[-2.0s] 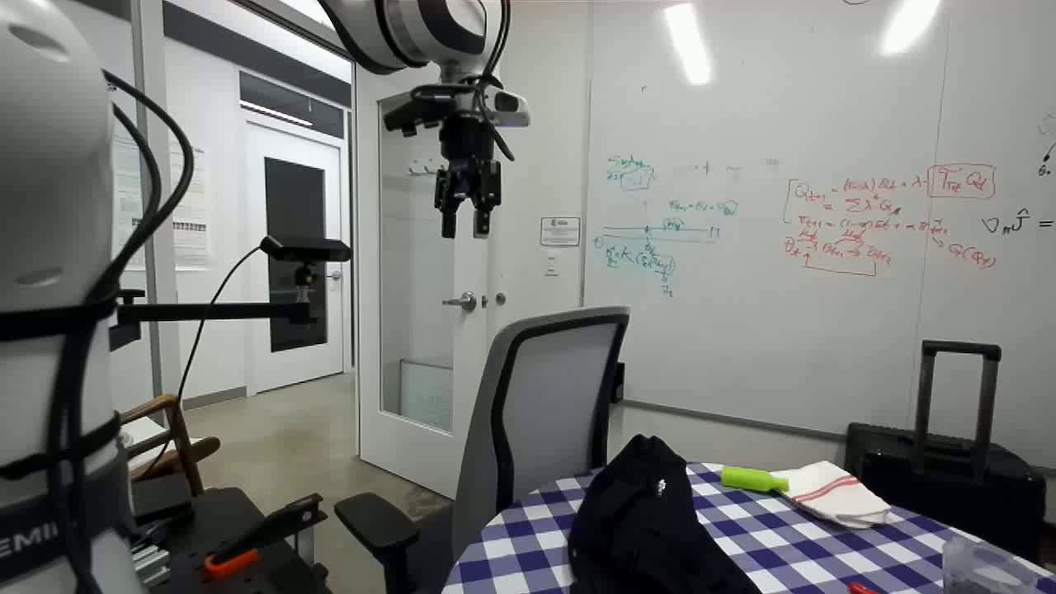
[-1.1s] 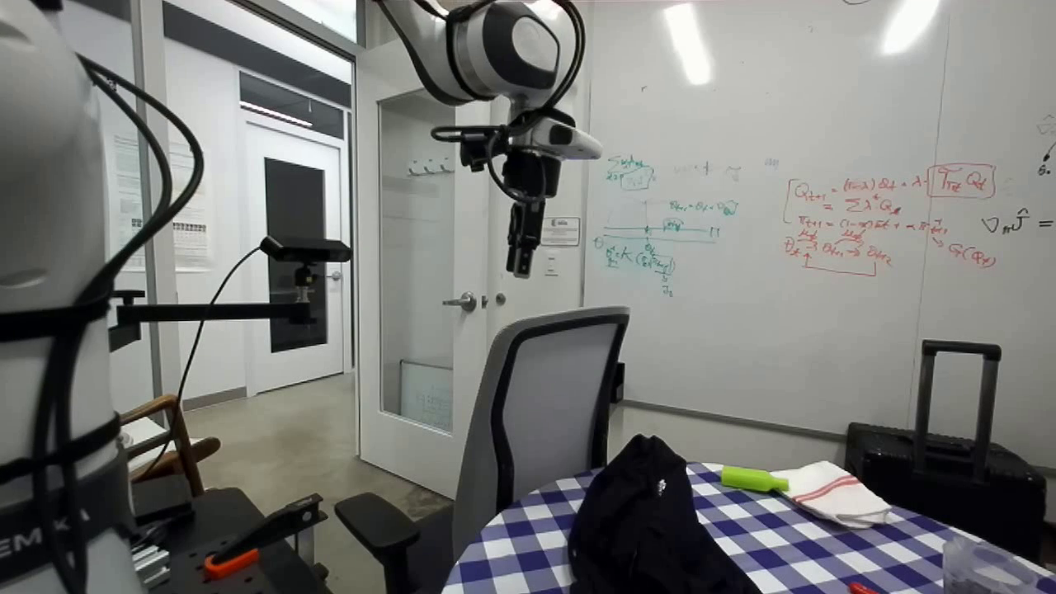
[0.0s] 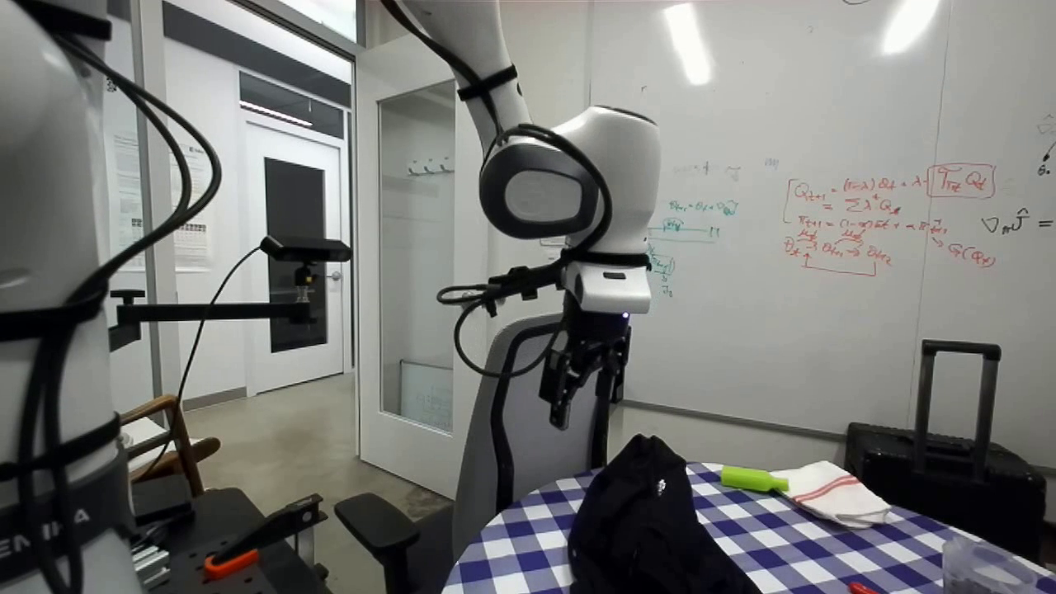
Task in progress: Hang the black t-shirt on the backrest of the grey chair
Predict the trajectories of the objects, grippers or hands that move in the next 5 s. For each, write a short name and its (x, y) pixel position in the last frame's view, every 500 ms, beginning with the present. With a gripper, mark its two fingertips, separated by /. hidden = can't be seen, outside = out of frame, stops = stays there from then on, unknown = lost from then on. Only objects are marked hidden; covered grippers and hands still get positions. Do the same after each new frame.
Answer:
black t-shirt: (653, 533) (653, 533) (653, 533) (653, 533) (653, 533) (653, 533) (654, 534) (657, 529) (661, 523) (667, 511) (696, 472)
gripper: (561, 426)/(601, 399) (562, 438)/(609, 411) (596, 424)/(648, 393) (617, 497)/(676, 464) (619, 545)/(678, 516) (621, 580)/(678, 554) (643, 589)/(668, 577) (671, 563)/(674, 561) (710, 496)/(713, 495) (726, 417)/(729, 416) (737, 329)/(739, 328)

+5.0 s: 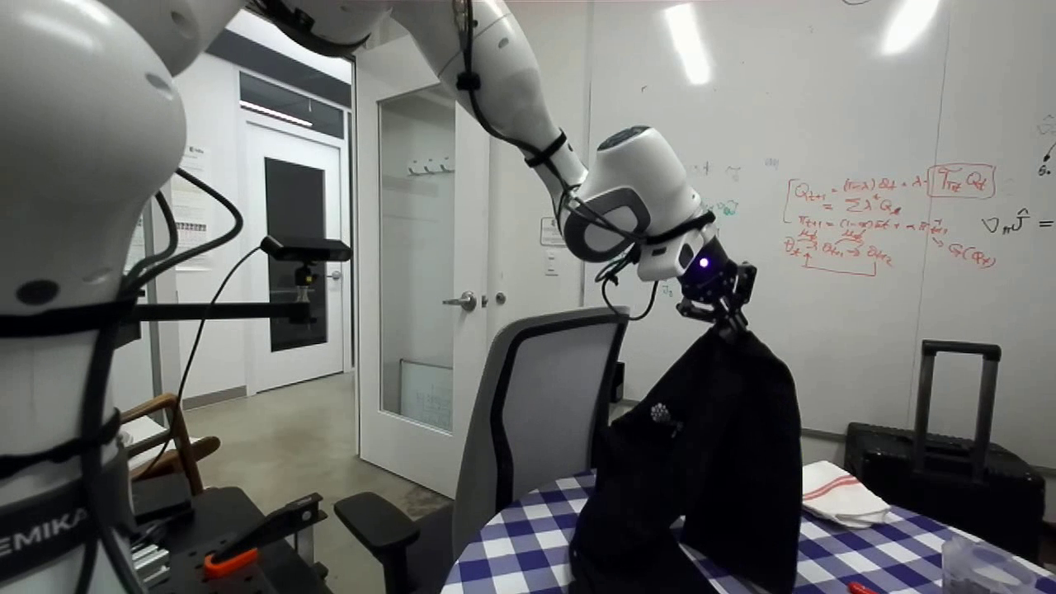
black t-shirt: (696, 472) (730, 429) (692, 381) (657, 347) (644, 359) (640, 381) (645, 395) stops
gripper: (737, 329)/(739, 328) (744, 248)/(746, 246) (706, 192)/(708, 190) (656, 156)/(657, 155) (597, 197)/(598, 195) (535, 256)/(536, 255) (507, 320)/(513, 316) (495, 326)/(514, 313) (526, 313)/(546, 300) (562, 277)/(584, 268) (640, 268)/(649, 266)

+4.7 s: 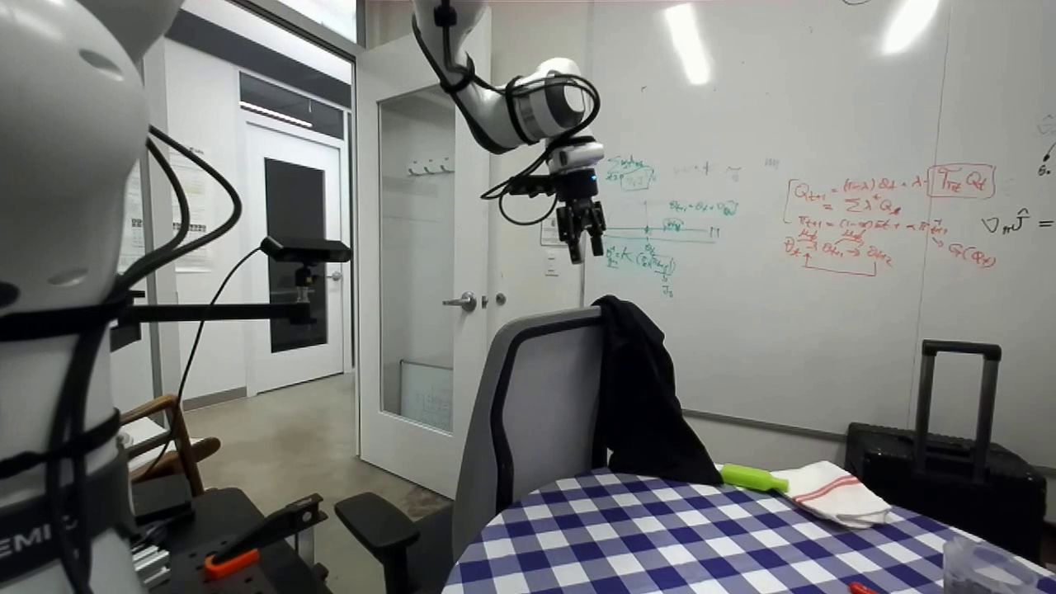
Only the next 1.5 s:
gripper: (581, 264)/(601, 255) (662, 283)/(662, 282) (680, 351)/(659, 338) (688, 387)/(646, 365)

